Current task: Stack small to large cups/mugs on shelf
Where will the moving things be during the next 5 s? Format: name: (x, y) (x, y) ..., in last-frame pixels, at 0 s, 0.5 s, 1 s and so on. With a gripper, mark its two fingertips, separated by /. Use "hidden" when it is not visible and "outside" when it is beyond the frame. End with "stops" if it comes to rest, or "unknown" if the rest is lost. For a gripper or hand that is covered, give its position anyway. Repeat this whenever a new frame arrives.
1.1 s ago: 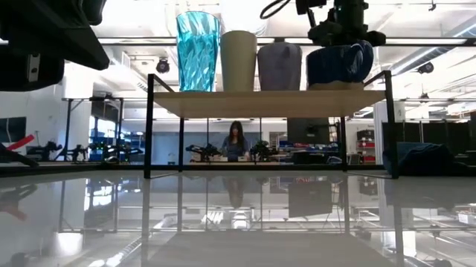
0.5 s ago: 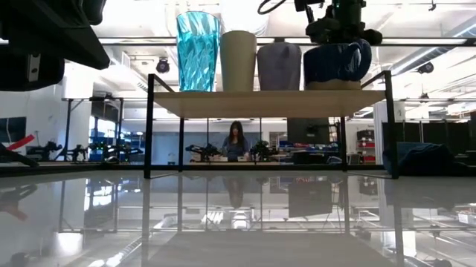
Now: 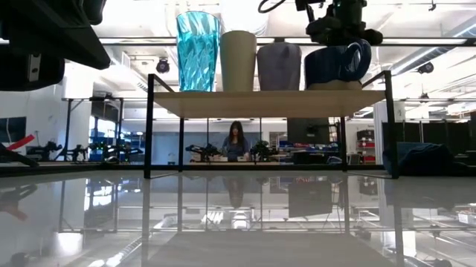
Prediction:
robot's left gripper: (106, 62)/(106, 62) (107, 63)/(107, 63) outside outside outside outside outside (50, 9)/(50, 9) (50, 10)/(50, 10) stops
robot's right gripper: (341, 77)/(345, 77) (343, 69)/(350, 71) outside/(346, 3) outside outside outside outside outside (442, 26)/(429, 34) (442, 29)/(429, 37) (442, 30)/(429, 38)

